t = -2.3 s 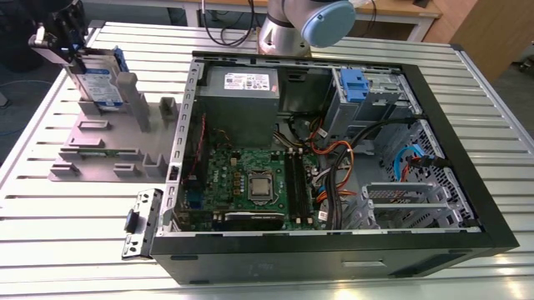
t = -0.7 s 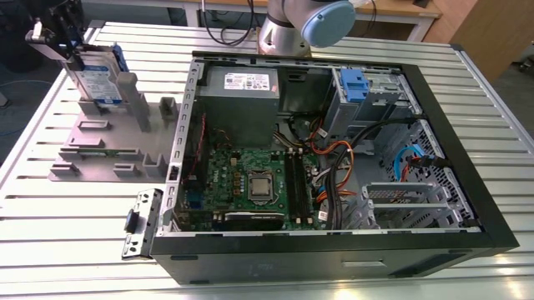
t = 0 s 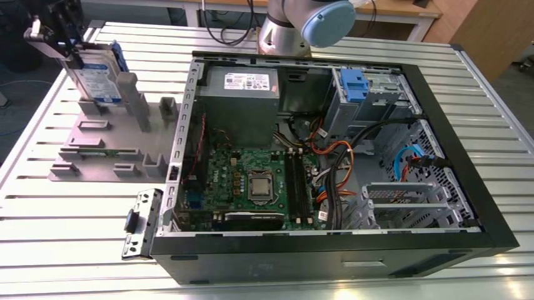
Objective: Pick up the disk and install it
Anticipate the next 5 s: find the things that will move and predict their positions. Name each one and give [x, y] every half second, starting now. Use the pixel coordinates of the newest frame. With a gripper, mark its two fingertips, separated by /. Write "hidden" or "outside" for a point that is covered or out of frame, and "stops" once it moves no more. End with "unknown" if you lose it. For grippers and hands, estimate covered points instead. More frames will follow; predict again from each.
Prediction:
hard disk in blue caddy: [98, 76] [98, 75] [97, 73] [96, 72] [96, 71] [95, 70] [94, 69] [93, 67] stops
gripper: [84, 58]/[78, 68] [83, 57]/[78, 66] [82, 56]/[77, 65] [82, 55]/[76, 64] [81, 53]/[76, 63] [81, 52]/[75, 62] [80, 51]/[74, 61] [80, 50]/[74, 60] stops

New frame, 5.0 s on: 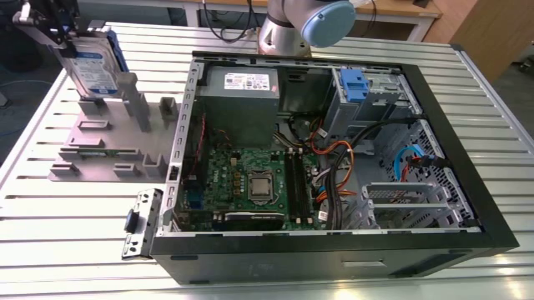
hard disk in blue caddy: [92, 64] [91, 64] [91, 62] [90, 61] [90, 60] [90, 59] [89, 58] [89, 57] stops
gripper: [78, 47]/[72, 57] [77, 46]/[71, 56] [77, 45]/[71, 55] [76, 44]/[70, 53] [75, 42]/[69, 52] [75, 41]/[69, 51] [74, 40]/[68, 49] [73, 39]/[67, 48] [73, 37]/[66, 47] stops

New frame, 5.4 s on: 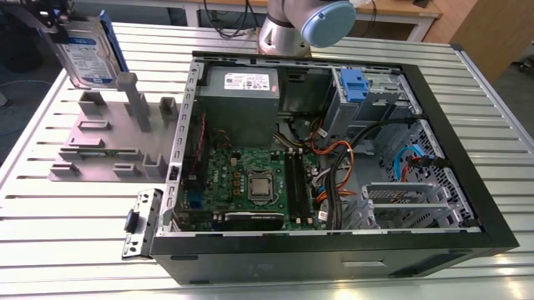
hard disk in blue caddy: [87, 52] [86, 51] [86, 50] [85, 49] [84, 47] [84, 46] [83, 45] [83, 43] stops
gripper: [70, 33]/[64, 42] [70, 31]/[63, 41] [69, 30]/[62, 39] [68, 28]/[61, 38] [67, 27]/[60, 36] [66, 25]/[59, 35] [65, 24]/[59, 33] [65, 22]/[58, 32] [64, 21]/[57, 30] stops

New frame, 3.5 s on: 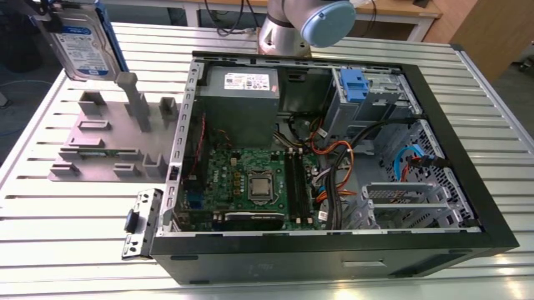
hard disk in blue caddy: [83, 43] [82, 42] [82, 41] [81, 40] [80, 39] [80, 37] [79, 35] [78, 34] stops
gripper: [65, 22]/[58, 32] [64, 21]/[57, 30] [63, 19]/[56, 28] [62, 17]/[55, 27] [61, 16]/[54, 25] [60, 14]/[53, 23] [59, 12]/[52, 22] [58, 10]/[51, 20] [57, 9]/[50, 18] stops

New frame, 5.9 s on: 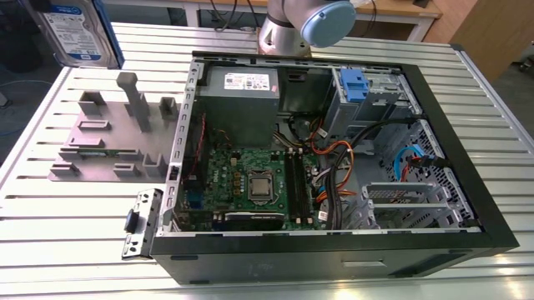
hard disk in blue caddy: [74, 28] [74, 26] [73, 24] [72, 23] [71, 21] [71, 20] [70, 19] [69, 17] [69, 16] stops
gripper: [54, 2]/[46, 11] outside/[45, 9] outside/[43, 7] outside/[42, 5] outside/[41, 3] outside/[40, 2] outside outside outside outside outside

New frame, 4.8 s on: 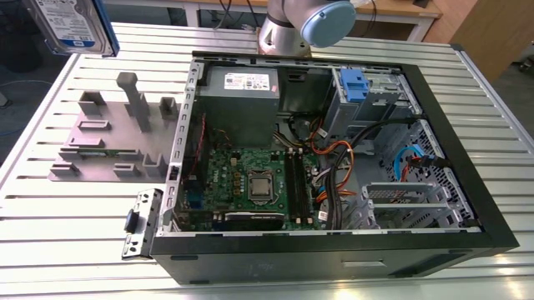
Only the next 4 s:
hard disk in blue caddy: [68, 13] [67, 12] [66, 10] [65, 9] [65, 8] [64, 6] stops

